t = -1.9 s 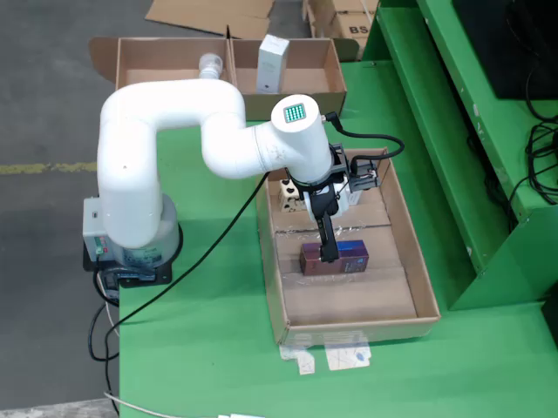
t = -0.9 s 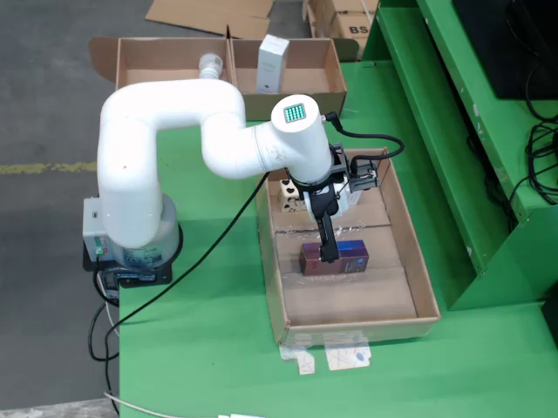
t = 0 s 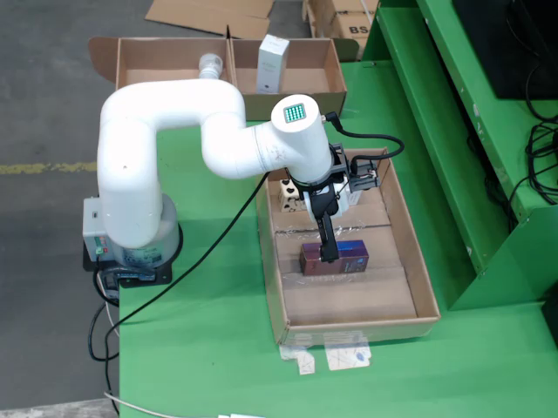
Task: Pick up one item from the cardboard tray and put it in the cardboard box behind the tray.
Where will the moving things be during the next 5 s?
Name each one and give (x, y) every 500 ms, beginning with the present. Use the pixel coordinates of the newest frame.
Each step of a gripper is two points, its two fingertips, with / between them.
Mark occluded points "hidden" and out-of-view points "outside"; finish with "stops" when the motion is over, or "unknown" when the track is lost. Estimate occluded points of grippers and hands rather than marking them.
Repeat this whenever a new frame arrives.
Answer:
black two-finger gripper: (330, 259)/(322, 213) (330, 259)/(322, 213) (330, 259)/(322, 213) (330, 259)/(322, 213) (332, 258)/(324, 212) (342, 251)/(334, 205) (352, 240)/(343, 196) (356, 247)/(347, 203) (359, 254)/(351, 210) (361, 262)/(354, 217) (360, 265)/(352, 221)

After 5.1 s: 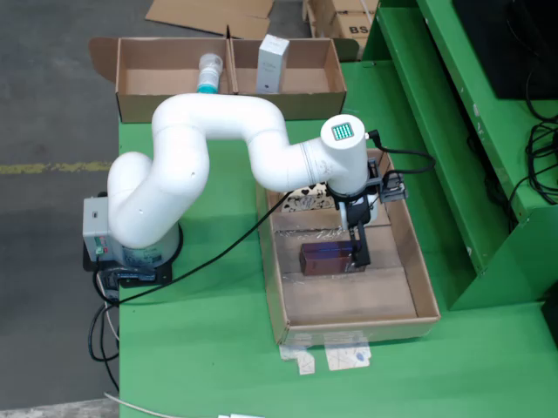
black two-finger gripper: (360, 266)/(352, 221) (360, 267)/(352, 223) (357, 274)/(350, 229) (355, 280)/(348, 235) (352, 286)/(346, 241) (349, 290)/(344, 246) (349, 292)/(344, 248) (349, 291)/(344, 249) (348, 288)/(344, 252) (347, 283)/(345, 257) (347, 280)/(345, 259)

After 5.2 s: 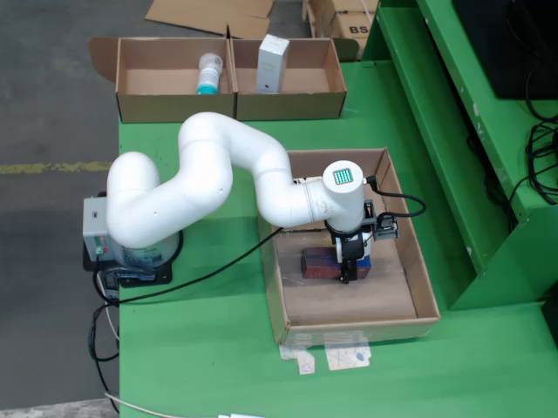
iridescent purple carton: (337, 263) (333, 259) (332, 252) (342, 233) (351, 213) (347, 211) (344, 209) (354, 192) (364, 174) (373, 146) (377, 141)
black two-finger gripper: (347, 280)/(345, 259) (344, 277)/(342, 256) (344, 270)/(342, 249) (353, 251)/(350, 230) (362, 232)/(358, 211) (358, 230)/(356, 209) (355, 228)/(354, 207) (365, 210)/(363, 189) (376, 192)/(371, 172) (388, 165)/(382, 145) (392, 161)/(385, 140)

